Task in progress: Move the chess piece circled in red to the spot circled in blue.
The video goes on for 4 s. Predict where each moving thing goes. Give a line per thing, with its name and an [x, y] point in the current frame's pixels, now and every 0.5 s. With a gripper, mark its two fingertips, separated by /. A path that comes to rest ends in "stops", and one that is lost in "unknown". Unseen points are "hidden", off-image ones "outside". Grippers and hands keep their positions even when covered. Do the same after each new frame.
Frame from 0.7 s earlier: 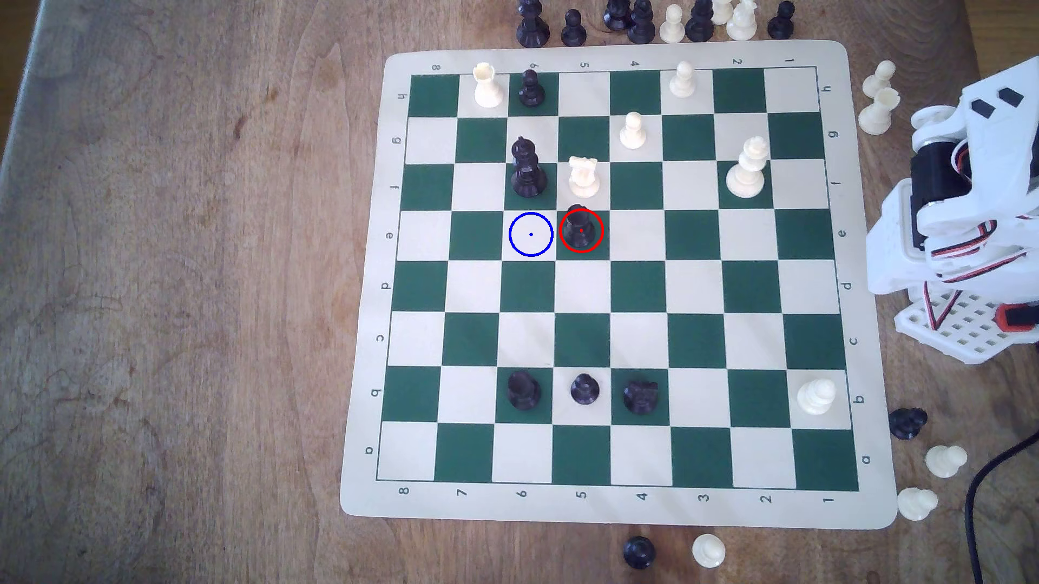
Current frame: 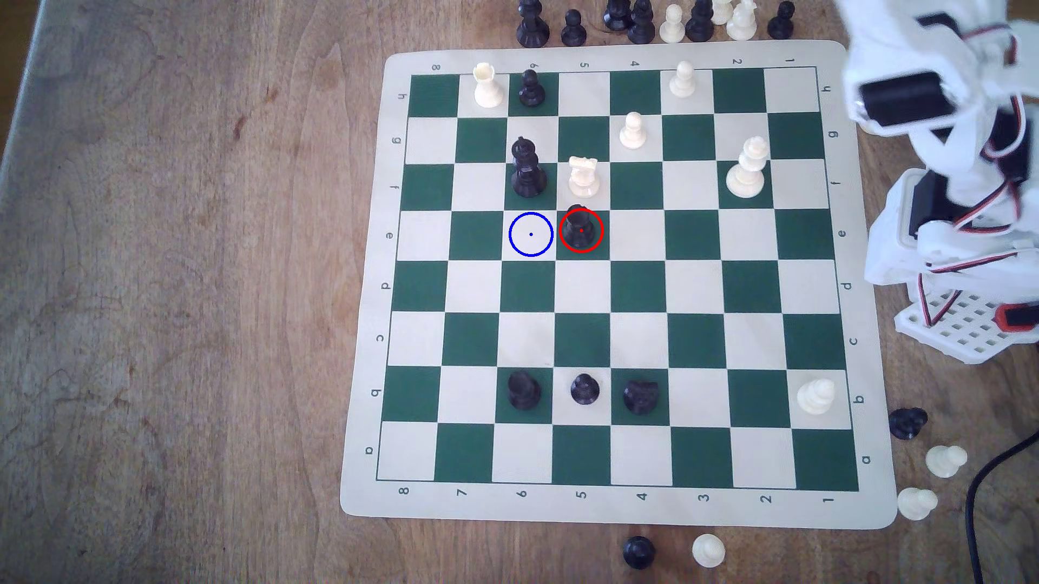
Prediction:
black chess piece: [580, 227] [580, 227] [580, 227] [580, 227] [580, 227] [580, 227] [580, 227] [580, 227] [550, 226]
gripper: outside outside [624, 130]/[624, 131] [591, 179]/[587, 201] [589, 189]/[583, 213] [570, 194]/[565, 220] [573, 211]/[568, 234] [572, 211]/[569, 224] [559, 217]/[557, 231]

